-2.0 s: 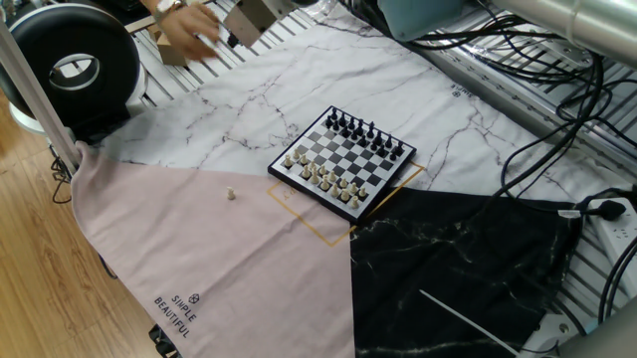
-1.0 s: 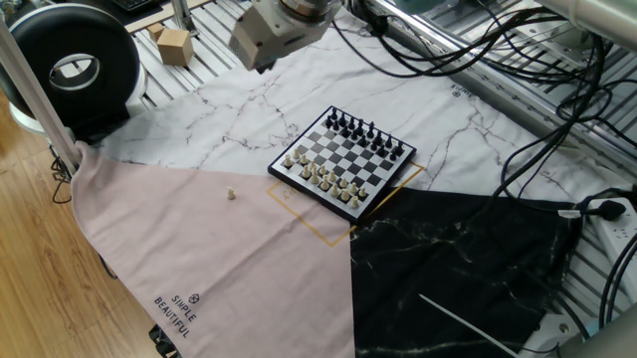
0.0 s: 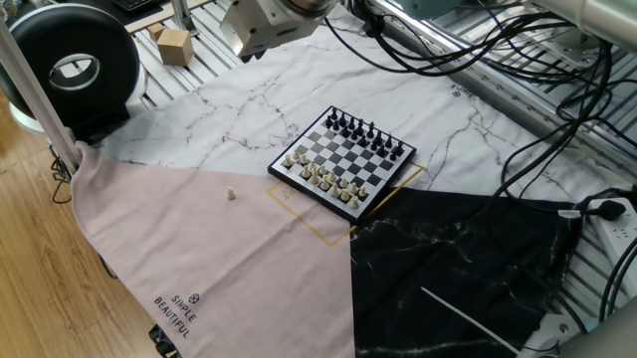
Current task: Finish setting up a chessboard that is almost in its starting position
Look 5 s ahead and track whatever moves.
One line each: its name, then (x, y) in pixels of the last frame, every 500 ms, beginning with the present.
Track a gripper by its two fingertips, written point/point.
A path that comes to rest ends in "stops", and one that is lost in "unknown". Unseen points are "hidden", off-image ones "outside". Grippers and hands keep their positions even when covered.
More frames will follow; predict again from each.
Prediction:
gripper: (247, 56)/(251, 55) (251, 61)/(261, 58) (253, 67)/(263, 64) (255, 69)/(265, 65) (256, 71)/(266, 67) (241, 87)/(251, 82) (215, 105)/(226, 102) (217, 125)/(228, 121) (220, 135)/(230, 130) (215, 158)/(225, 153) (222, 176)/(232, 170)

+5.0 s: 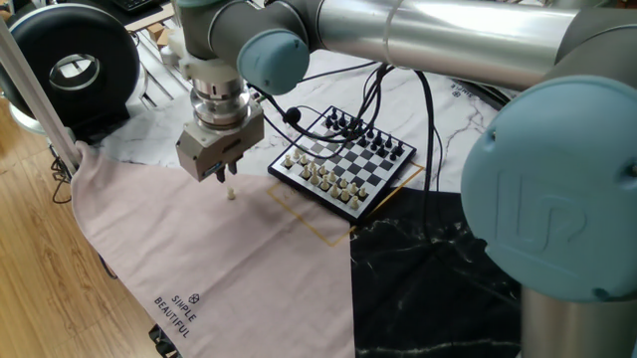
white chess piece: (231, 194) (231, 194) (231, 194) (231, 194) (231, 194) (231, 194) (231, 194) (232, 194) (233, 191) (234, 178) (241, 161)
gripper: (223, 178)/(233, 171) (223, 183)/(233, 177) (224, 190)/(234, 184) (226, 195)/(235, 189) (227, 197)/(236, 191) (226, 197)/(236, 191) (228, 195)/(235, 191) (233, 194)/(236, 192) (233, 193)/(236, 191) (233, 182)/(236, 181) (242, 164)/(245, 162)

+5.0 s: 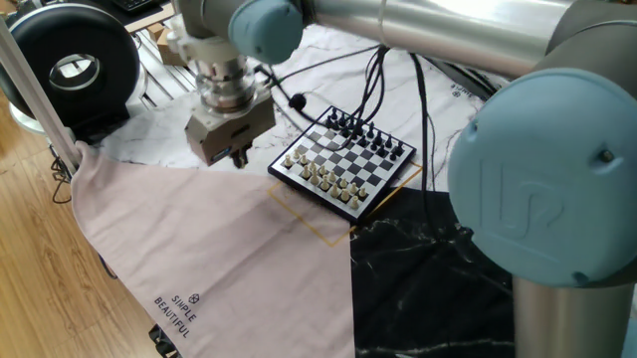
white chess piece: (241, 161) (259, 153) (275, 152) (273, 152) (269, 153) (277, 159) (283, 161) (290, 160) stops
gripper: (242, 164)/(245, 162) (263, 156)/(266, 154) (276, 157)/(279, 155) (270, 156)/(273, 154) (268, 156)/(271, 154) (276, 163)/(279, 161) (281, 164)/(283, 162) (289, 165)/(292, 163) (292, 164)/(294, 162) stops

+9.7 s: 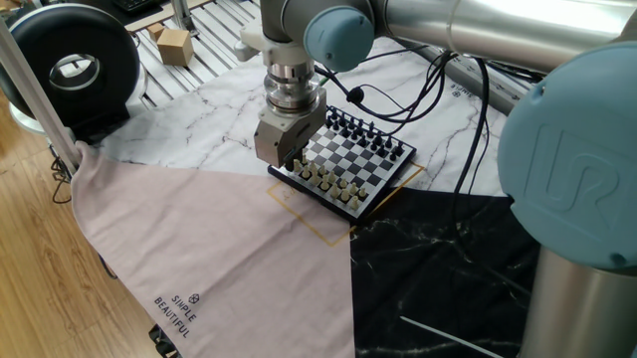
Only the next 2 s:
gripper: (291, 168)/(298, 161) (292, 165)/(299, 159) (292, 159)/(299, 152) (278, 135)/(280, 133) (275, 114)/(278, 112)

